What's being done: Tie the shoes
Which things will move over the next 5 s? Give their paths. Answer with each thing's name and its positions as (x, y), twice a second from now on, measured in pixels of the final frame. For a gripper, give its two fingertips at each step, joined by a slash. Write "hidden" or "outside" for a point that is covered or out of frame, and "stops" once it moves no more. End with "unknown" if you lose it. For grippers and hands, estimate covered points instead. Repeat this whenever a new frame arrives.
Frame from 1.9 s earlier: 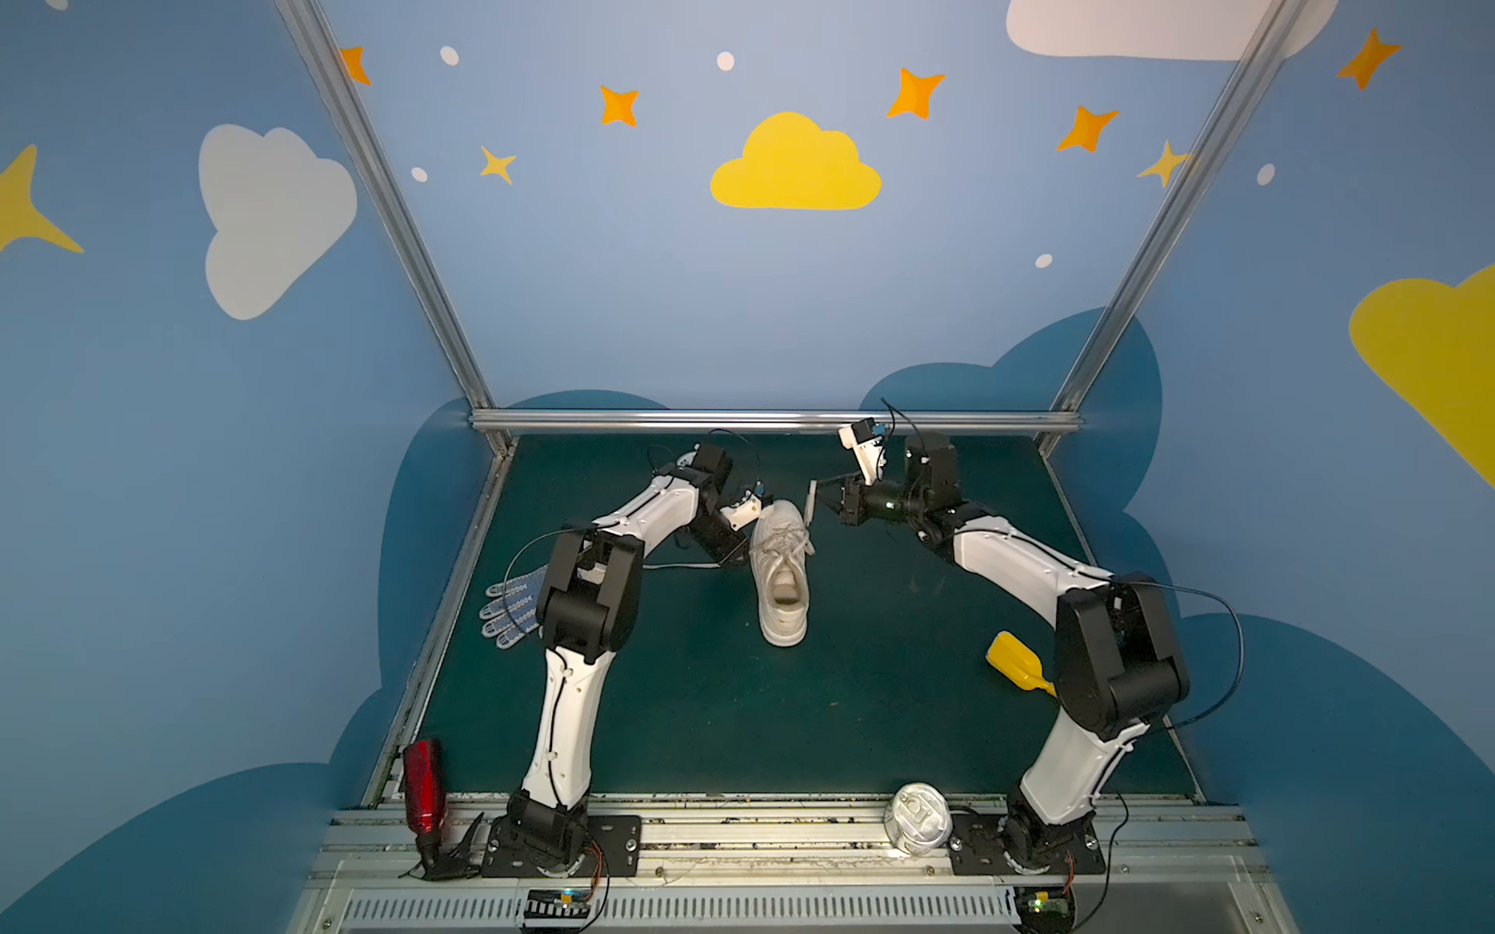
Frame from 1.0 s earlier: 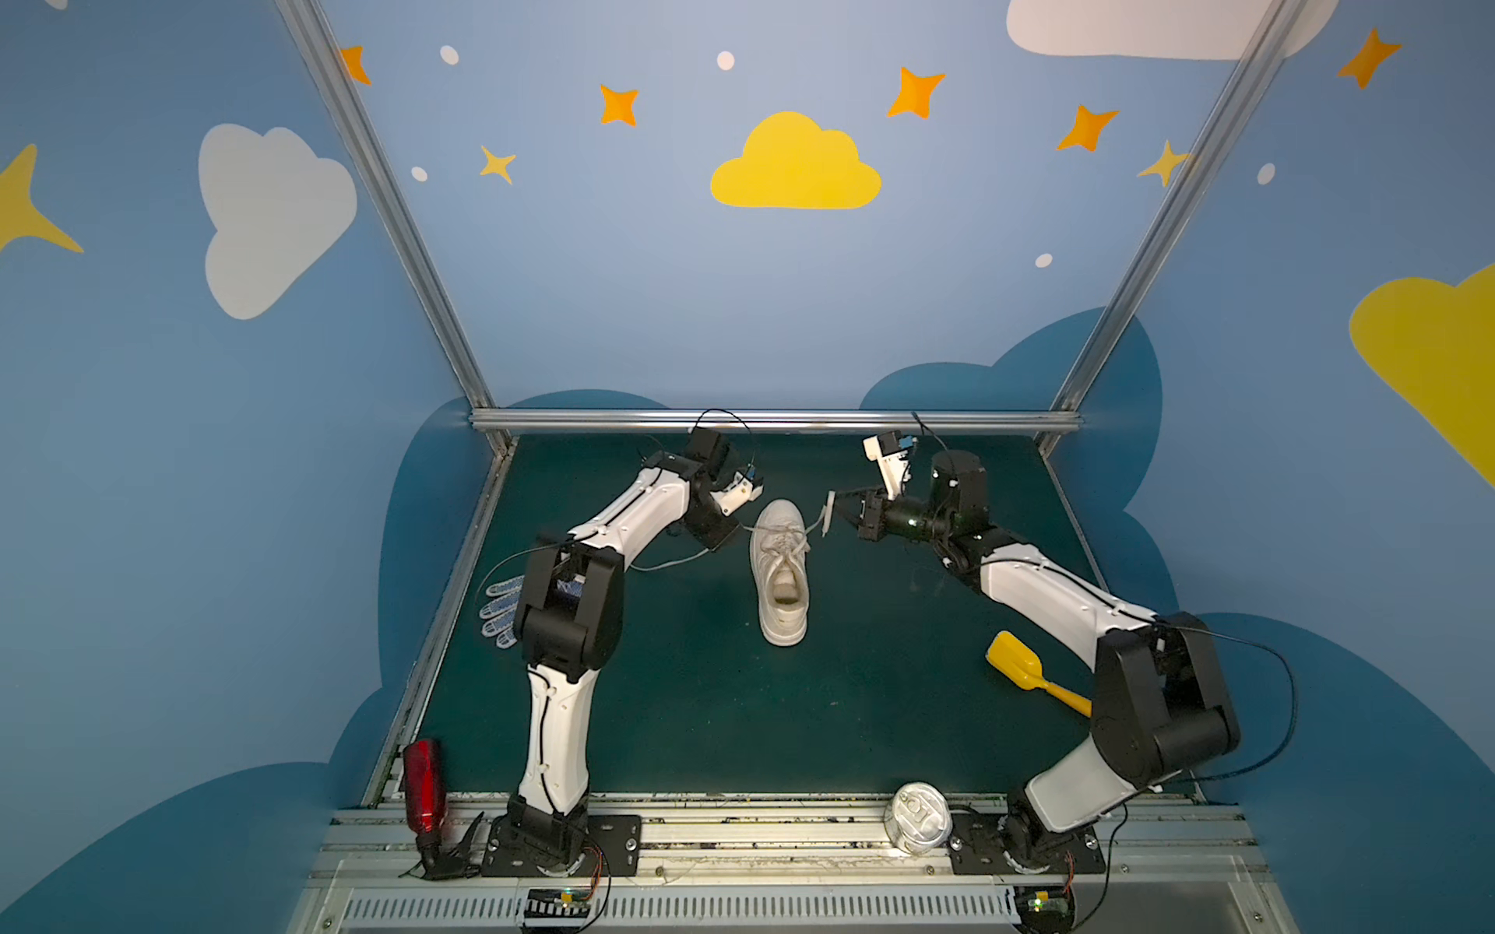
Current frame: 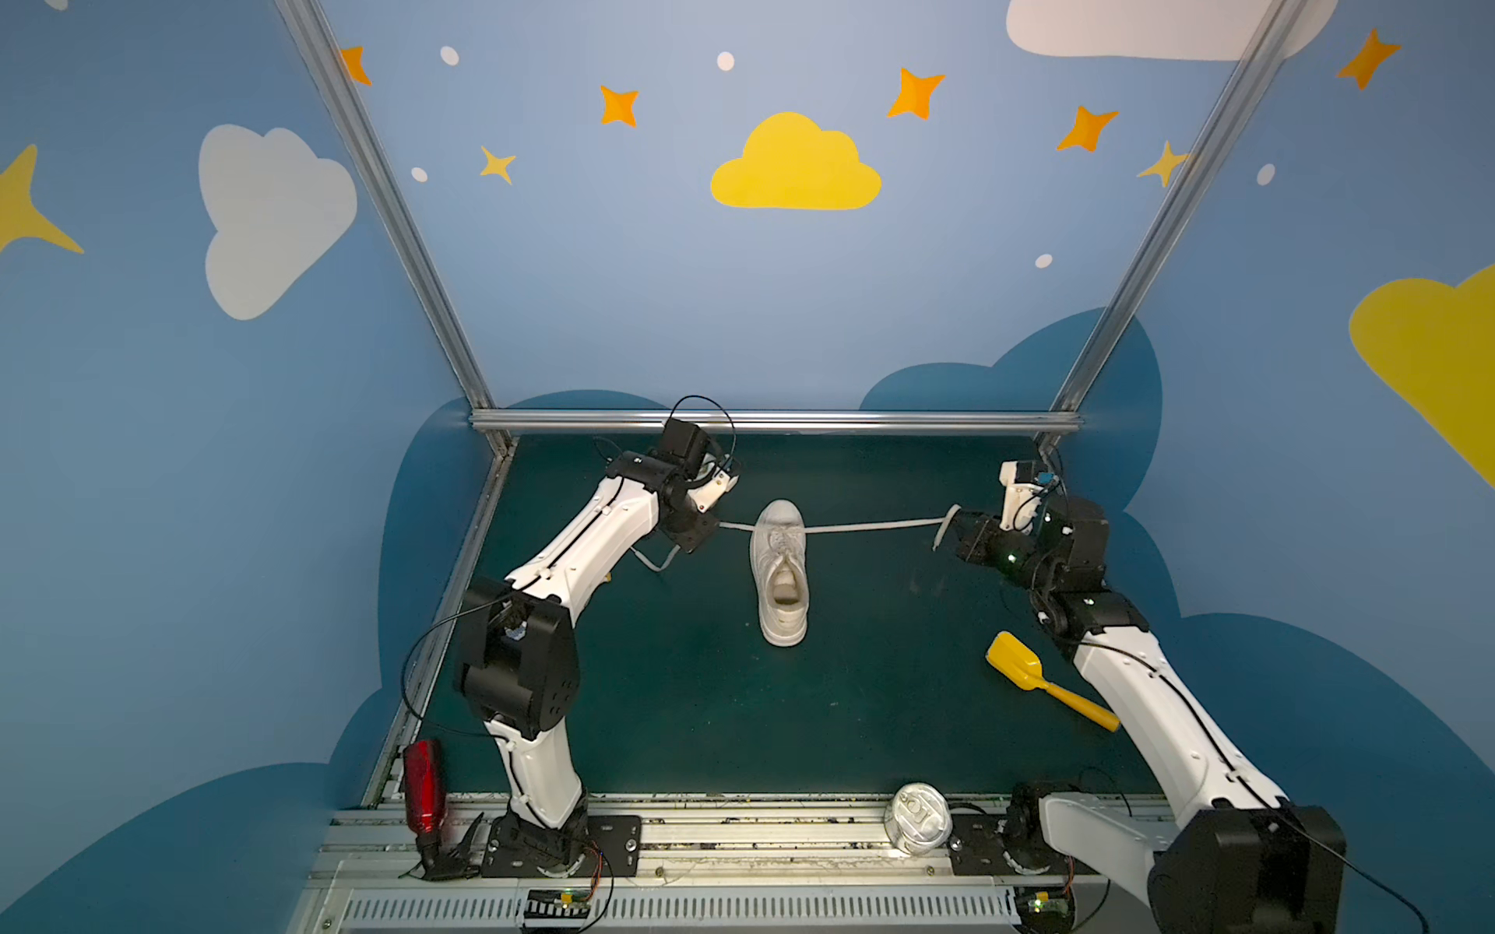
white shoelace: (794, 530) (801, 542) (808, 553) (808, 558) (808, 556) (793, 552) (778, 549) (764, 546) (755, 542) (743, 542) (738, 545)
left gripper: (696, 542)/(691, 544) (682, 550)/(677, 552) (668, 558)/(663, 560) (666, 563)/(661, 565) (666, 565)/(661, 567) (674, 579)/(668, 581) (682, 592)/(675, 594) (684, 605)/(677, 607) (691, 616)/(684, 619) (696, 630)/(689, 633) (698, 635)/(691, 637)
right gripper: (958, 511)/(958, 516) (981, 531)/(981, 536) (1004, 551)/(1004, 556) (1014, 563)/(1014, 567) (1002, 551)/(1002, 556) (913, 521)/(913, 526) (824, 492)/(824, 496) (752, 472)/(752, 476) (726, 472)/(726, 476) (701, 486)/(701, 490) (692, 496)/(692, 501)

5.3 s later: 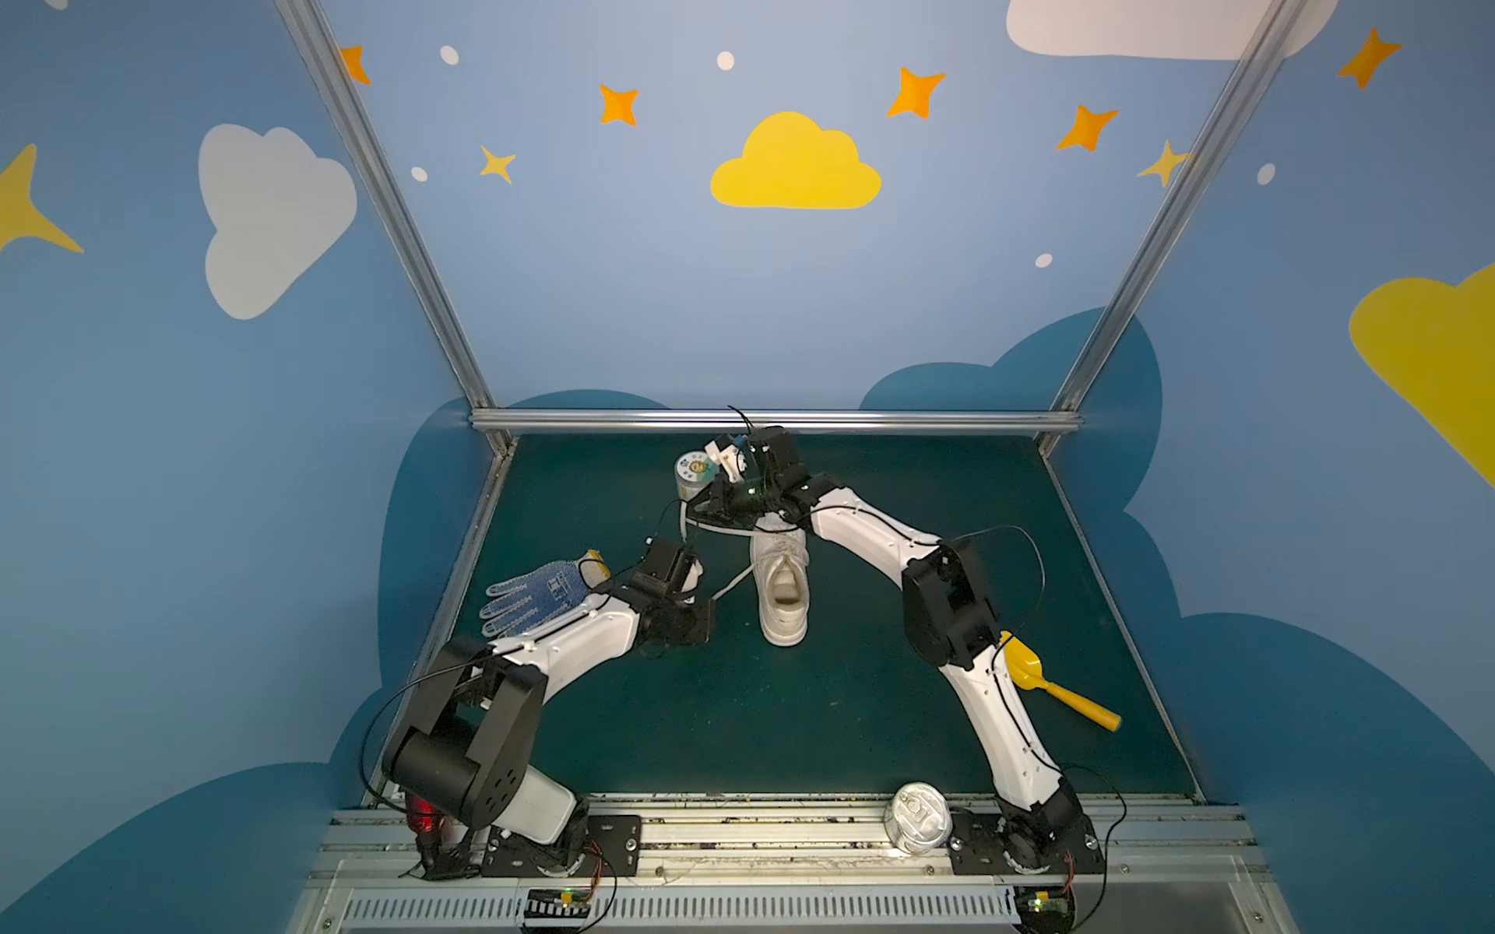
white shoelace: (736, 546) (736, 549) (739, 550) (742, 553) (745, 558) (747, 564) (746, 571) stops
left gripper: (698, 637)/(691, 640) (698, 637)/(691, 640) (698, 637)/(691, 640) (698, 637)/(691, 640) (700, 637)/(693, 640) (702, 636)/(694, 641) (709, 623)/(698, 634) (724, 603)/(713, 617) (746, 597)/(736, 613) (752, 584)/(743, 600) (756, 569)/(746, 584)
right gripper: (687, 502)/(687, 507) (686, 504)/(686, 509) (695, 504)/(695, 509) (700, 511)/(702, 516) (705, 525)/(709, 532) (711, 525)/(718, 535) (731, 496)/(737, 509) (771, 482)/(776, 493) (806, 491)/(811, 503) (821, 495)/(825, 507) (828, 498)/(833, 512)

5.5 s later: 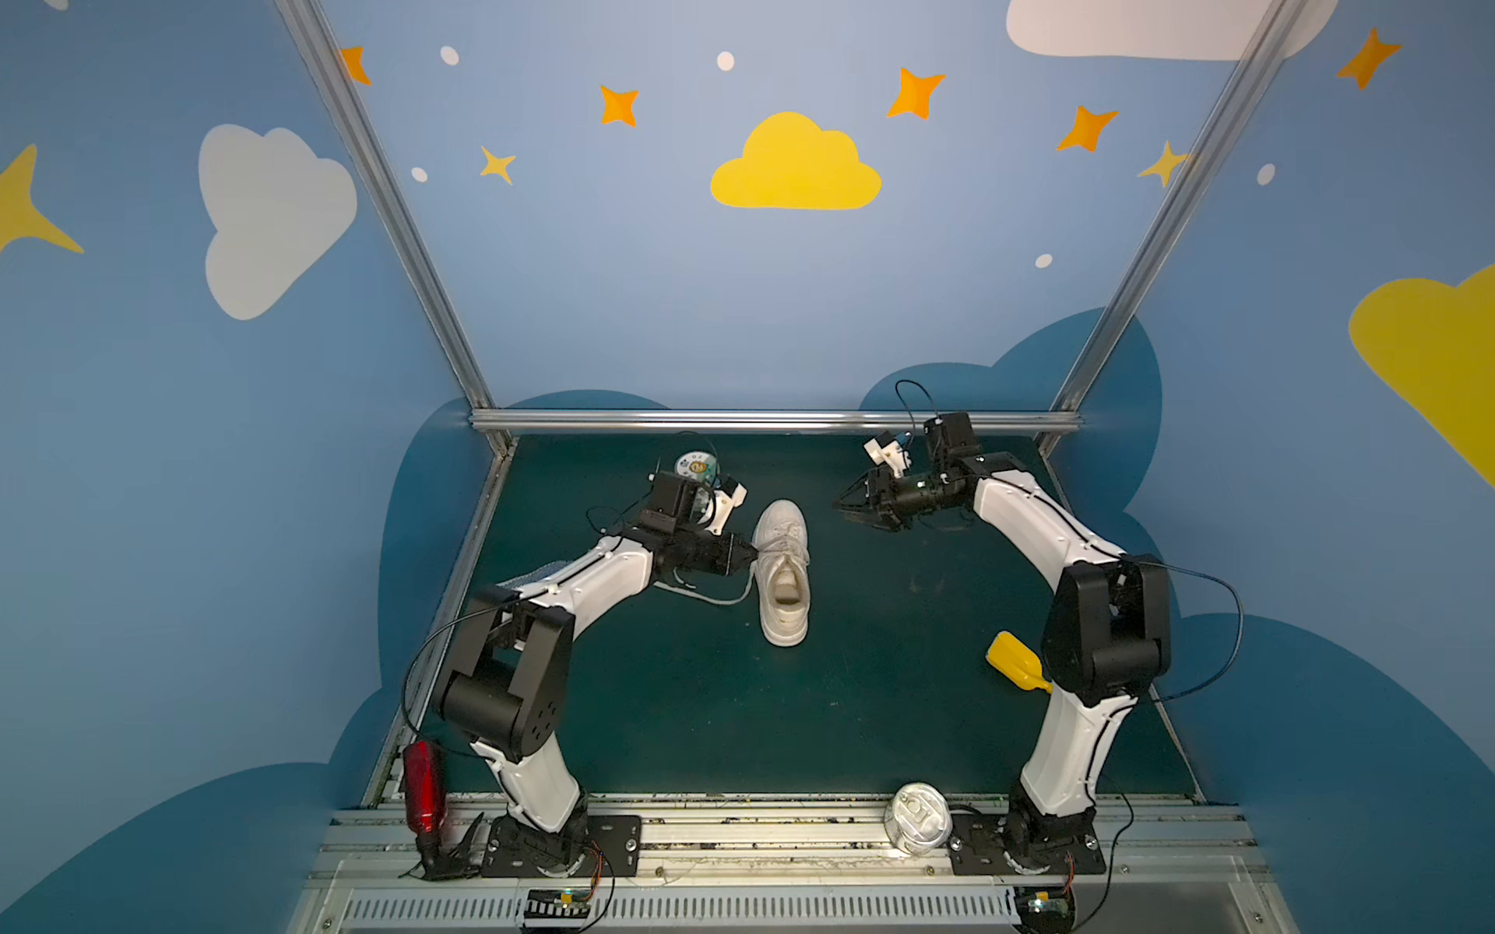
left gripper: (759, 553)/(750, 567) (777, 541)/(767, 554) (794, 528)/(783, 541) (809, 521)/(798, 531) (809, 525)/(799, 532) (810, 527)/(801, 534) (818, 522)/(807, 531) (822, 523)/(810, 530) (828, 519)/(816, 528) (829, 507)/(818, 518) (755, 511)/(740, 523)

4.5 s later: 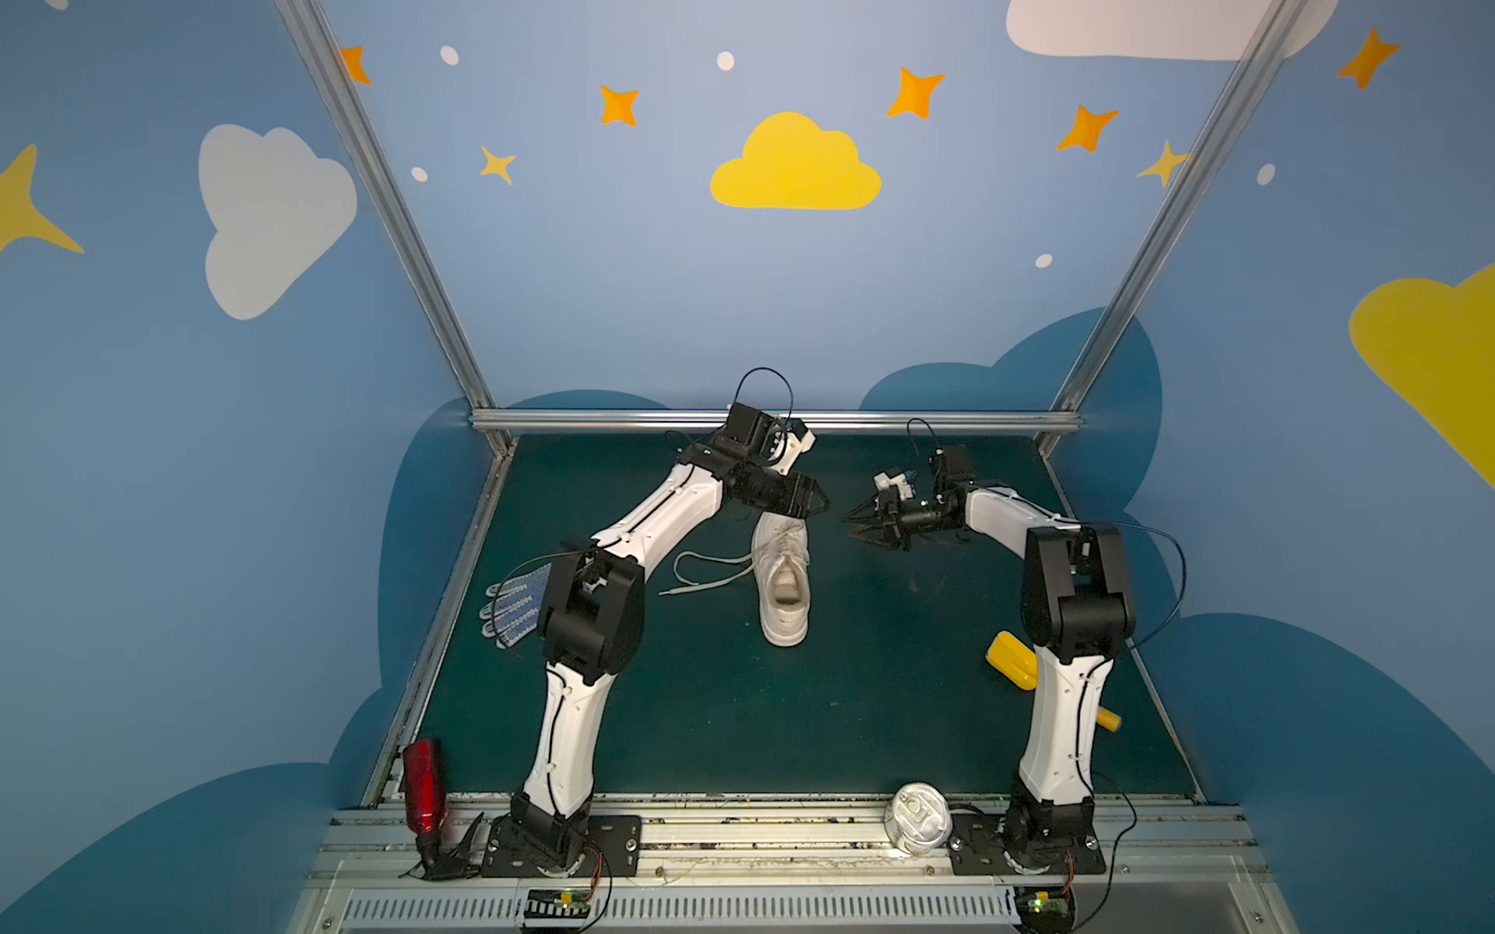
left gripper: (829, 507)/(818, 518) (755, 511)/(740, 523) (744, 538)/(730, 546) (743, 552)/(728, 558) (742, 558)/(729, 562) (736, 563)/(729, 565) (729, 546)/(722, 549) (722, 560)/(715, 563) stops
right gripper: (843, 518)/(848, 532) (846, 523)/(850, 537) (856, 523)/(860, 537) (861, 524)/(865, 538) (864, 525)/(869, 539) (869, 523)/(874, 537) (853, 528)/(857, 542) (808, 516)/(813, 528) (787, 511)/(794, 523) stops

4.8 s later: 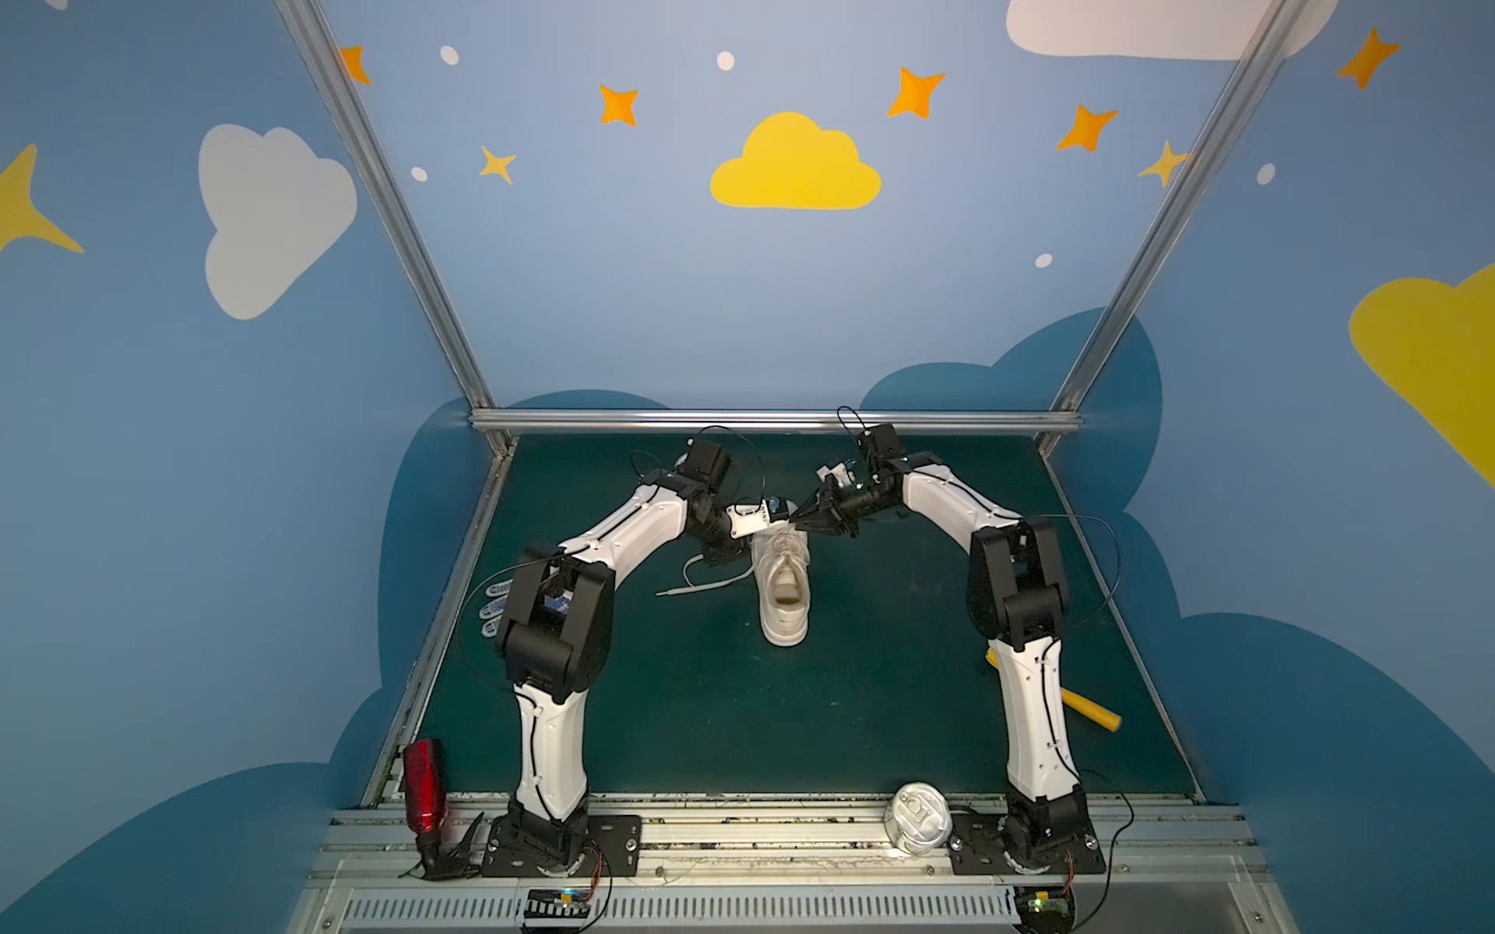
left gripper: (726, 558)/(720, 560) (726, 563)/(720, 565) (729, 565)/(722, 567) (731, 570)/(724, 572) (733, 574)/(726, 577) (742, 558)/(735, 561) (752, 560)/(745, 563) stops
right gripper: (790, 518)/(794, 525) (792, 521)/(794, 525) (801, 514)/(804, 518) (801, 514)/(804, 518) (801, 514)/(804, 518) (809, 523)/(812, 531) (825, 537)/(829, 546) (814, 548)/(816, 557) stops

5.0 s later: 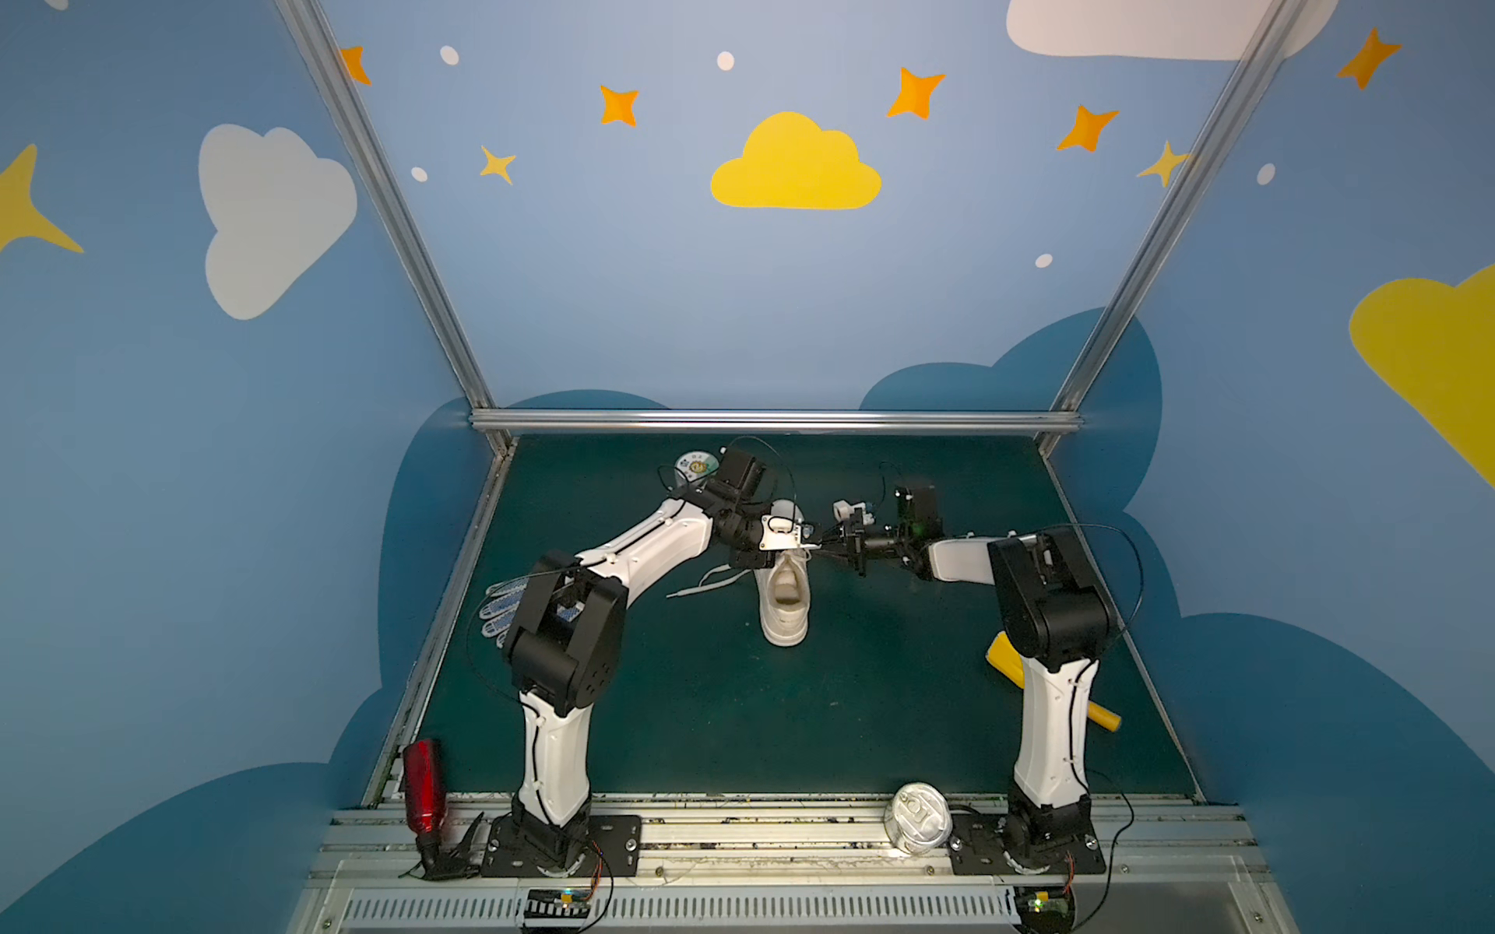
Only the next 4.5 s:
left gripper: (762, 565)/(755, 567) (766, 563)/(759, 565) (769, 563)/(762, 565) (771, 563)/(764, 565) (771, 563)/(764, 565) (771, 565)/(764, 567) (774, 565)/(763, 567) (774, 562)/(759, 565) (771, 555)/(753, 559) (786, 512)/(769, 521)

